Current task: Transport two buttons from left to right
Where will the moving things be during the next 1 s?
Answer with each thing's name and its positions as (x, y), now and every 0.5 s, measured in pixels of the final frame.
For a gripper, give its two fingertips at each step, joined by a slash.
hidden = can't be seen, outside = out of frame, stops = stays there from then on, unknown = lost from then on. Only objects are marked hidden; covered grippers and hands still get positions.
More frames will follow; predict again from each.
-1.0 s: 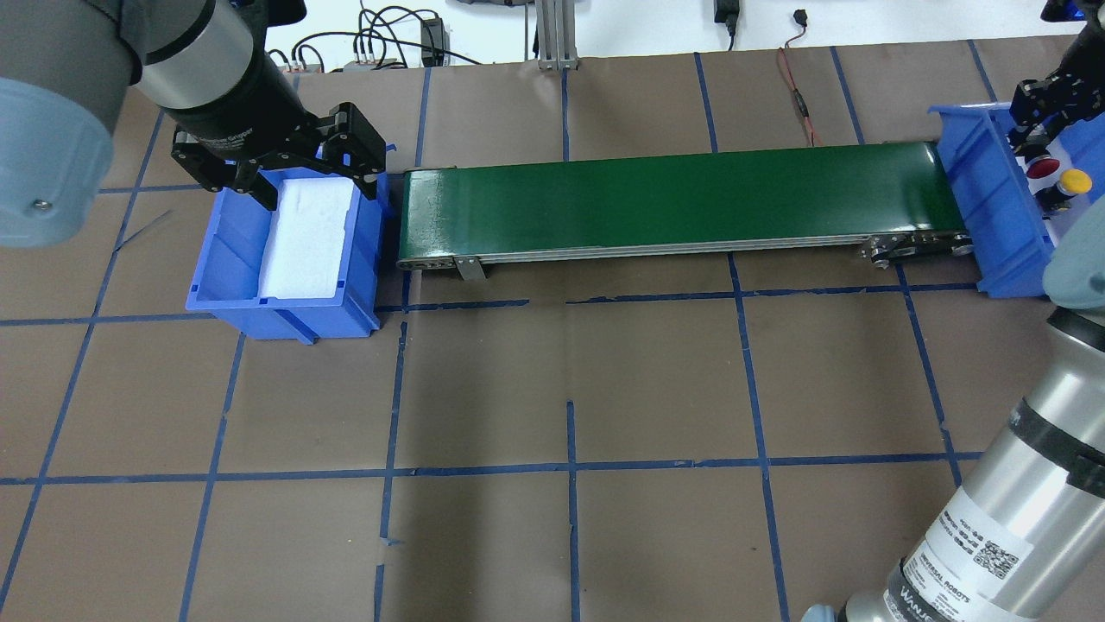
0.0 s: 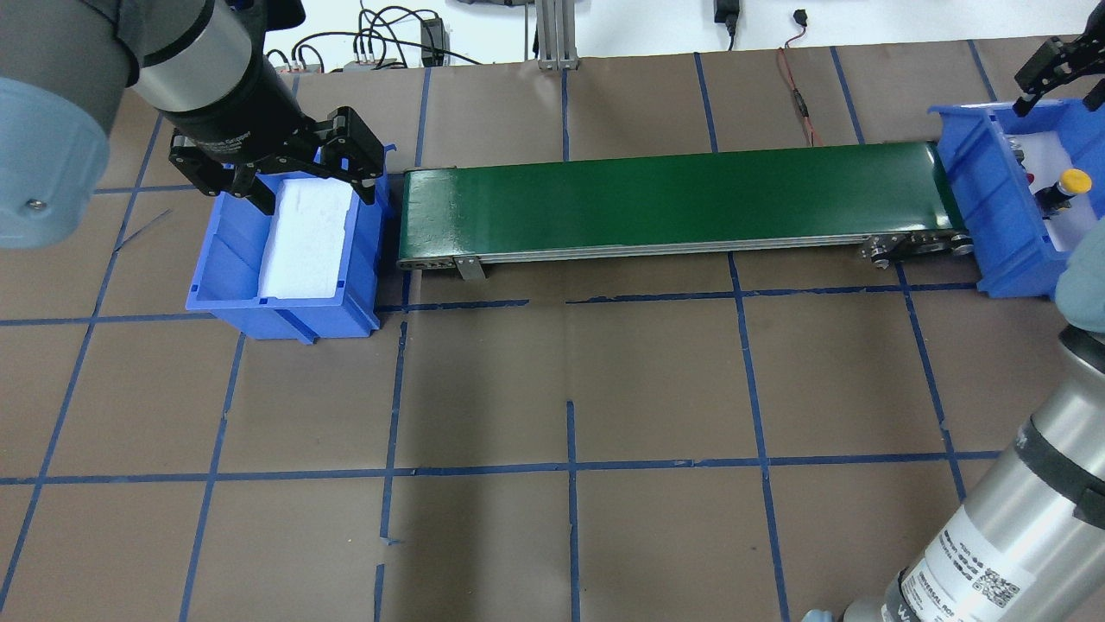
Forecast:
robot's right gripper: (1024, 117)/(1087, 113) (936, 91)/(1006, 83) (813, 125)/(901, 116)

